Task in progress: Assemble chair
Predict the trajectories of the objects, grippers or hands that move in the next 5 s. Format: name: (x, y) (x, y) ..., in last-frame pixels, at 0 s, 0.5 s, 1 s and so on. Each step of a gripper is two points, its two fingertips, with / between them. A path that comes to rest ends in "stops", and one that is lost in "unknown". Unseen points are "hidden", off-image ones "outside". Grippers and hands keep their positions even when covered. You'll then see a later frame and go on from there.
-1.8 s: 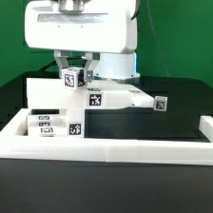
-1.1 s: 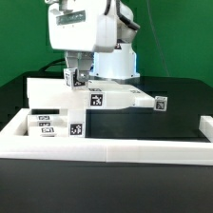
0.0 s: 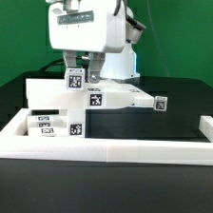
gripper: (72, 78)/(91, 82) (60, 77)/(94, 81) (54, 76)/(93, 80) (64, 77)/(81, 79) (66, 77)/(81, 79) (69, 78)/(81, 79) (73, 78)/(80, 79) (77, 78)/(80, 80) (72, 79)/(87, 83) (63, 78)/(94, 83) (49, 76)/(89, 81)

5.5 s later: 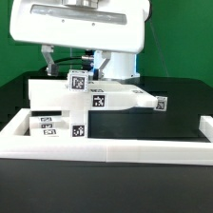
white chair assembly: (84, 106) (85, 106) (86, 106) (87, 107) (89, 107) stops
gripper: (55, 75)/(95, 80) (66, 77)/(84, 79) (68, 77)/(82, 79) (71, 77)/(81, 79) (72, 77)/(82, 79) (66, 77)/(94, 81) (61, 76)/(100, 80) (60, 76)/(101, 81) (70, 78)/(90, 81) (72, 78)/(88, 80) (73, 78)/(87, 80)

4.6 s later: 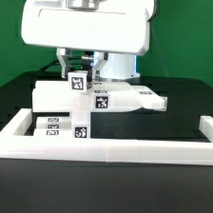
white chair assembly: (89, 107) (89, 107) (89, 107) (90, 107) (90, 107) (90, 107) (90, 107) (94, 107) (100, 108) stops
gripper: (72, 78)/(88, 80) (73, 78)/(87, 80) (76, 78)/(86, 79) (78, 78)/(85, 79) (71, 77)/(100, 80) (64, 76)/(104, 81) (65, 76)/(97, 80) (72, 77)/(90, 80) (74, 77)/(90, 79) (70, 74)/(103, 77) (88, 65)/(122, 66)

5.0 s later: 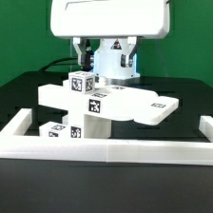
gripper: (88, 65)/(122, 66) (106, 63)/(137, 62) (119, 60)/(148, 56) (126, 65)/(155, 63) (130, 68)/(157, 66) (135, 76)/(163, 75) (133, 79)/(161, 80) (151, 82)/(178, 82) (152, 93)/(179, 94) (150, 94)/(177, 96) (152, 97)/(179, 99)

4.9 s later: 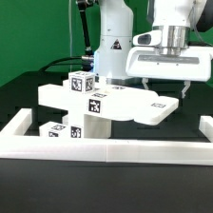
white cube nut: hidden hidden hidden hidden hidden hidden hidden hidden (152, 90) (151, 85) (140, 72)
gripper: (152, 96)/(179, 98) (152, 97)/(178, 99) (152, 97)/(178, 99) (151, 98)/(177, 100) (149, 98)/(175, 101) (154, 99)/(172, 101) (157, 100)/(169, 101) (151, 100)/(163, 101) (149, 83)/(161, 83) (146, 84)/(159, 84) (131, 65)/(145, 65)

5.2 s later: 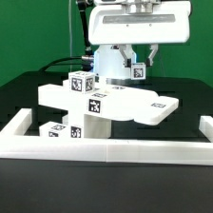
white chair assembly: (100, 109) (100, 109) (100, 109) (100, 109) (100, 109) (100, 109) (100, 109) (99, 109) (97, 109) (93, 109) (93, 109)
white cube nut: (138, 71) (126, 66) (113, 60) (99, 58) (96, 60) (99, 63) (103, 66) (104, 70) (101, 72) (96, 73) (96, 73)
gripper: (131, 67)/(145, 67) (118, 60)/(133, 60) (109, 56)/(123, 56) (90, 51)/(106, 52) (88, 53)/(103, 54) (96, 58)/(112, 59) (95, 61)/(111, 61) (97, 64)/(112, 65) (94, 67)/(109, 67) (88, 67)/(103, 68) (87, 67)/(103, 68)

